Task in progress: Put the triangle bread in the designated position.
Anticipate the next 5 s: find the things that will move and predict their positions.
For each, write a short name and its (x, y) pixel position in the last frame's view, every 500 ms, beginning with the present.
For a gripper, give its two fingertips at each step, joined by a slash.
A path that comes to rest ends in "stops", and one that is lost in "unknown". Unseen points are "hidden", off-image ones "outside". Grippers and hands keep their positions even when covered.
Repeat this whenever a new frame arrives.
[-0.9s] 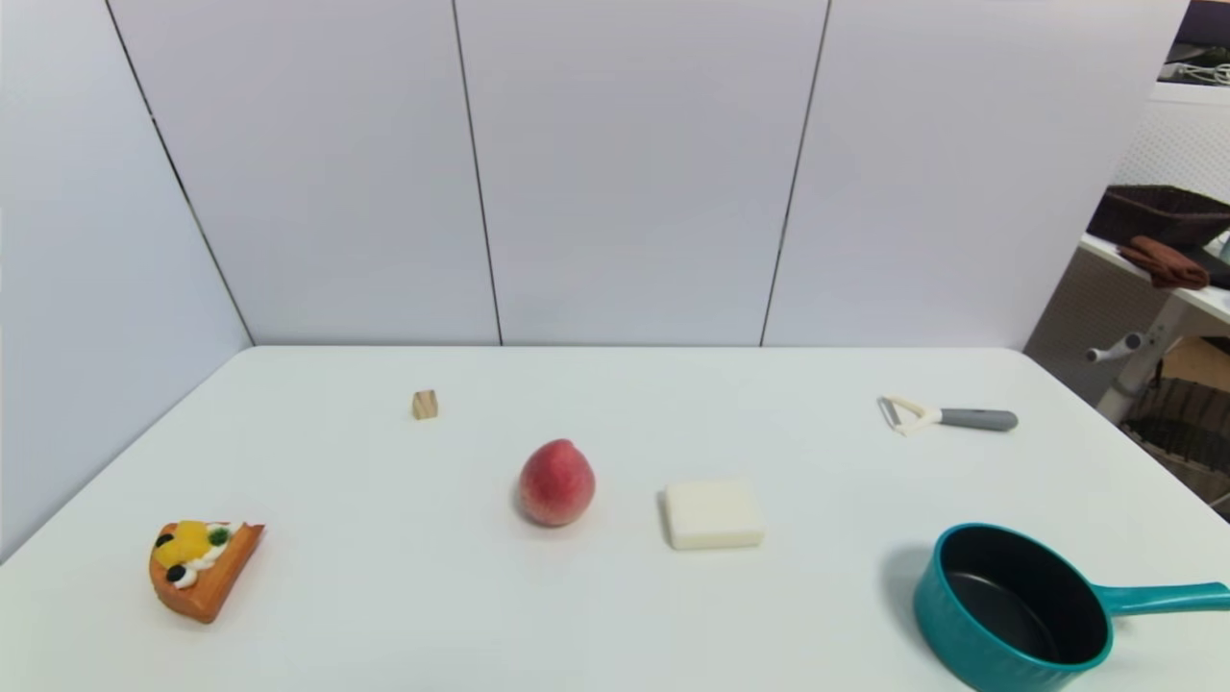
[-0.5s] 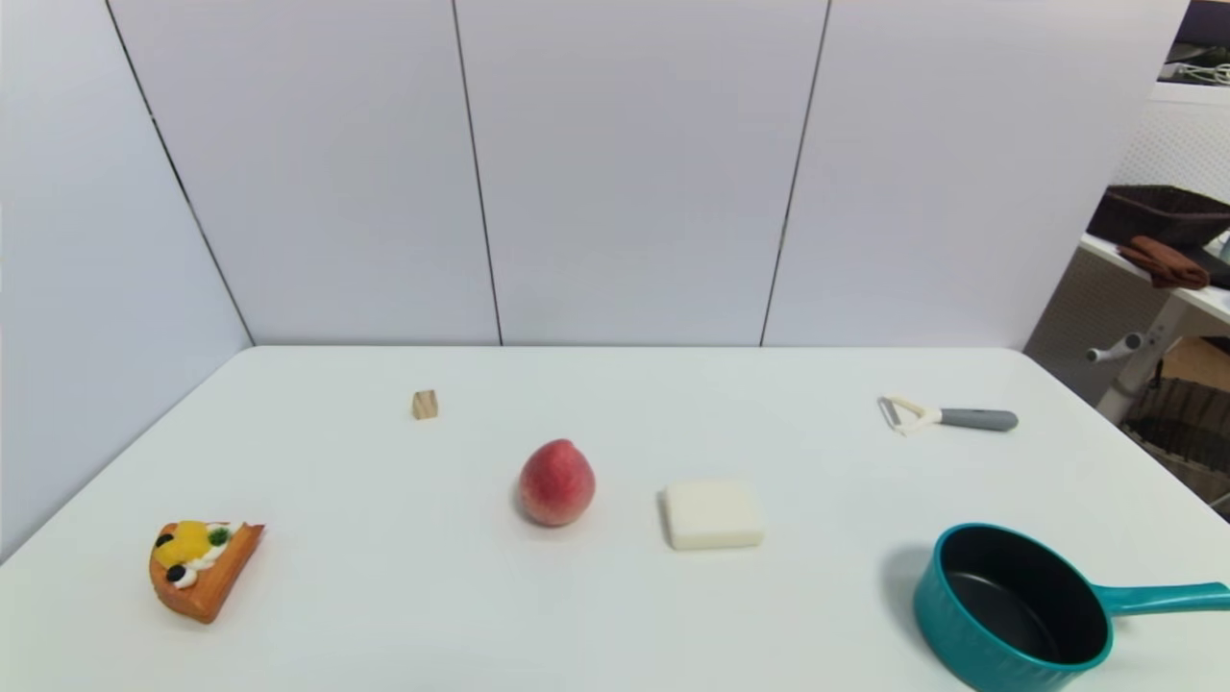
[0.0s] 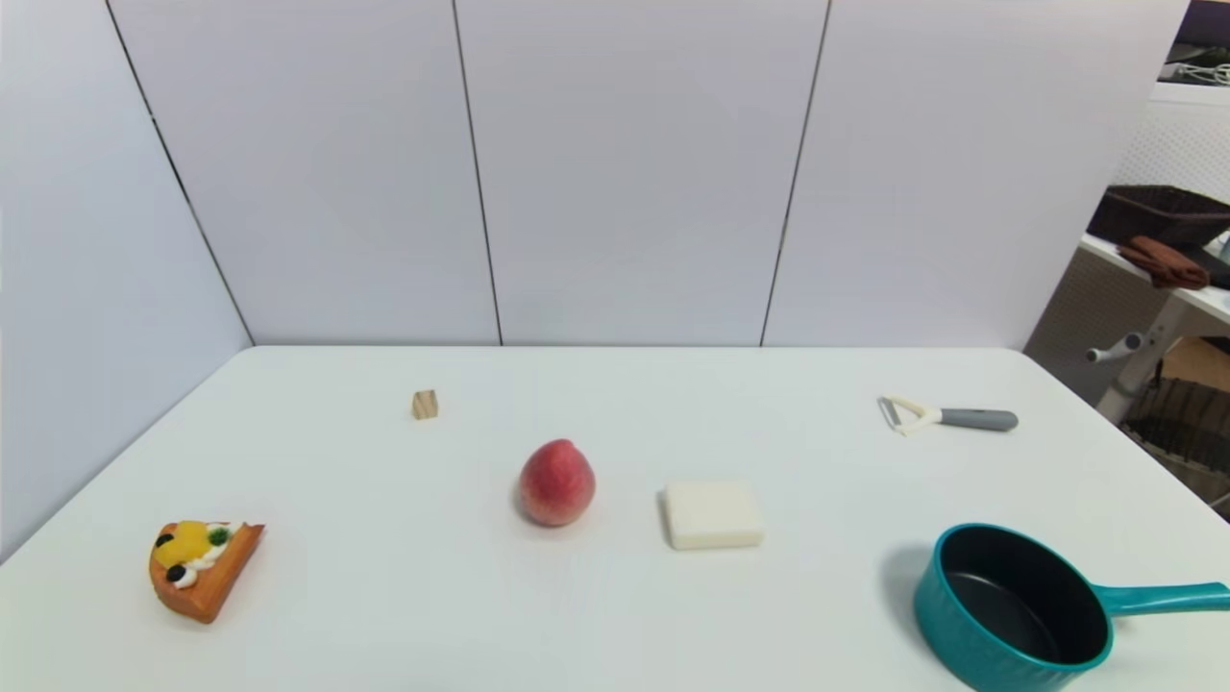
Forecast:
triangle bread with toppings: (202, 567) (202, 567) (202, 567) (202, 567) (202, 567) (201, 568) (214, 557) (269, 512) (324, 468) (359, 446) (382, 440)
black robot gripper: outside (146, 577)/(2, 581) (226, 504)/(91, 505) (260, 523)/(137, 514) (261, 543)/(148, 530) (246, 554)/(155, 537) (248, 551)/(175, 531) (297, 512)/(233, 489) (347, 473)/(292, 447) (380, 454)/(329, 427) (400, 447)/(352, 422)

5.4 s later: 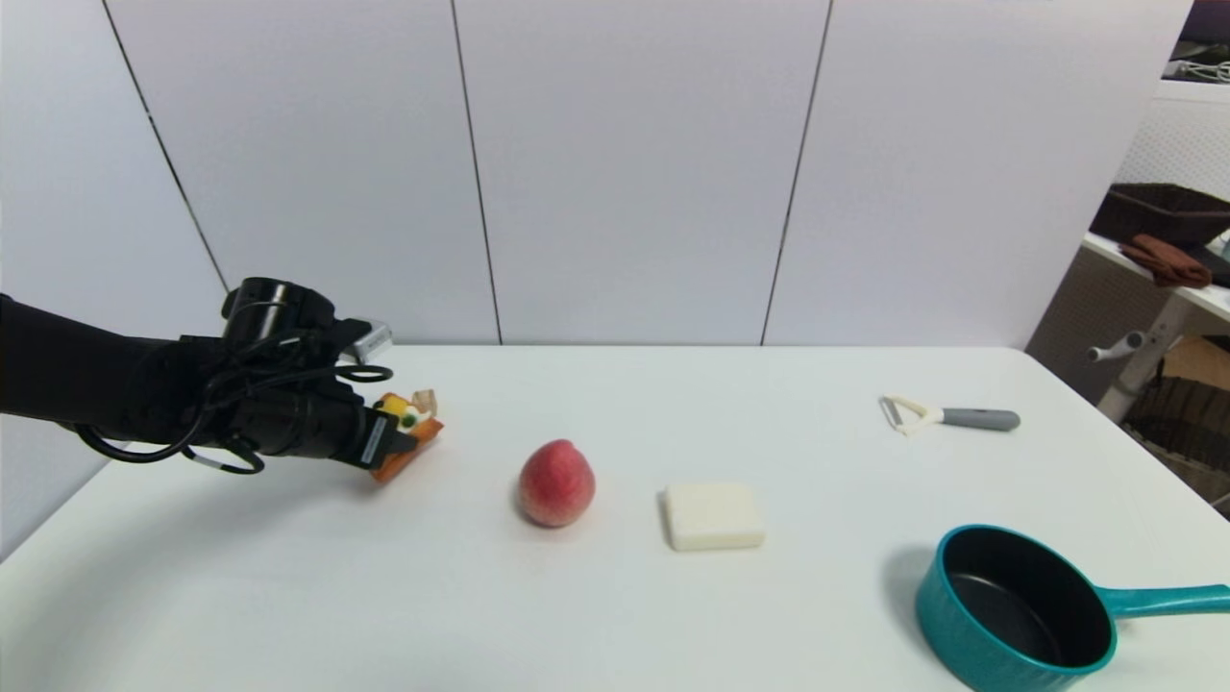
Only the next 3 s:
black robot gripper: (417, 442)/(371, 417) (427, 449)/(363, 417) (421, 449)/(343, 413) (350, 475)/(257, 441) (192, 564)/(114, 540) (19, 657)/(0, 650) outside

